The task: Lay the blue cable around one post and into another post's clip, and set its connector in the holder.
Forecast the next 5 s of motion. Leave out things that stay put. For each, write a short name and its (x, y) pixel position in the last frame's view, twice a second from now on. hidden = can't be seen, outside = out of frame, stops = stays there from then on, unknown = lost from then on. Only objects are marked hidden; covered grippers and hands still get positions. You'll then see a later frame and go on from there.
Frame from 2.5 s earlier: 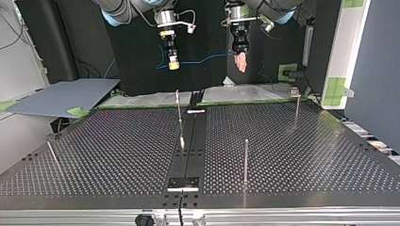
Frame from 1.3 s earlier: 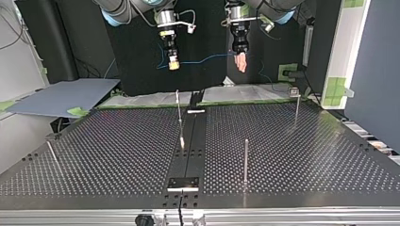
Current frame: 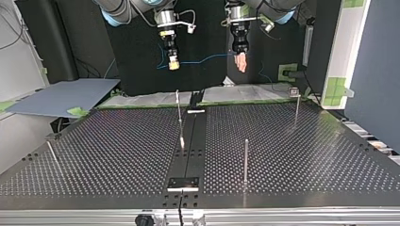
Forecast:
blue cable: (216, 56) (216, 55) (216, 54) (217, 52) (218, 51) (219, 49) (220, 51) (221, 53) (222, 60) (224, 73) (226, 82)
robot's left gripper: (240, 61) (240, 58) (240, 58) (240, 58) (243, 57) (244, 55) (246, 56) (247, 58) (252, 62) (260, 76) (274, 88)
robot's right gripper: (174, 65) (174, 65) (174, 65) (177, 61) (178, 60) (179, 59) (178, 64) (178, 64) (177, 73) (172, 88) (163, 99)

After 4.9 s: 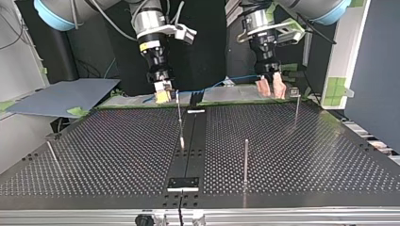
blue cable: (226, 79) (227, 92) (225, 106) (226, 121) (231, 132) (236, 141) (241, 152) (242, 167) (242, 174) (240, 166) (238, 156)
robot's left gripper: (270, 86) (284, 99) (279, 116) (279, 129) (284, 141) (294, 155) (288, 174) (295, 193) (304, 210) (295, 195) (289, 181)
robot's right gripper: (166, 97) (152, 107) (135, 125) (144, 138) (152, 150) (153, 153) (150, 154) (140, 153) (138, 150) (140, 145) (145, 137)

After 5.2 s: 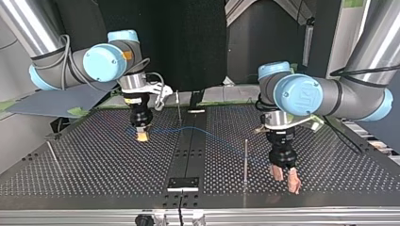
blue cable: (238, 152) (234, 152) (223, 147) (216, 141) (216, 117) (219, 117) (221, 115) (220, 114) (211, 113) (200, 106) (197, 99)
robot's left gripper: (284, 175) (280, 157) (265, 132) (261, 122) (261, 124) (273, 133) (286, 125) (283, 112) (264, 91) (253, 78) (243, 81)
robot's right gripper: (145, 133) (146, 123) (137, 112) (133, 97) (137, 79) (139, 68) (137, 81) (138, 97) (132, 115) (129, 129) (142, 124)

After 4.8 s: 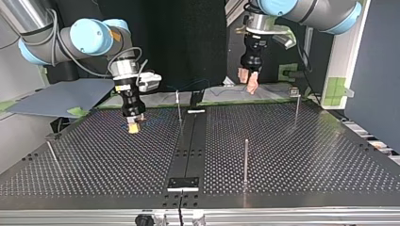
blue cable: (196, 100) (199, 99) (185, 89) (182, 82) (183, 77) (185, 75) (187, 73) (192, 72) (205, 78) (223, 96) (239, 116)
robot's left gripper: (248, 78) (234, 83) (222, 80) (210, 73) (207, 70) (199, 66) (194, 67) (196, 75) (219, 93) (258, 112) (305, 133)
robot's right gripper: (138, 126) (145, 118) (125, 104) (115, 97) (115, 97) (129, 101) (141, 98) (146, 95) (155, 93) (159, 104) (151, 122)

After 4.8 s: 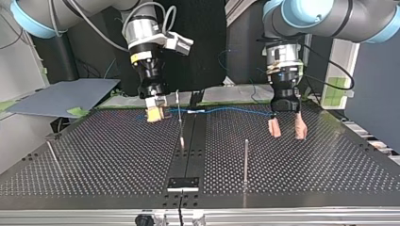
blue cable: (238, 109) (241, 127) (239, 143) (233, 149) (227, 150) (221, 148) (214, 146) (208, 143) (202, 137) (196, 130) (192, 126)
robot's left gripper: (286, 126) (304, 148) (299, 172) (288, 172) (271, 165) (266, 158) (256, 152) (254, 151) stops
robot's right gripper: (159, 114) (144, 135) (145, 151) (143, 152) (134, 153) (137, 141) (130, 132) (127, 117) (127, 97) (123, 79) (118, 70)

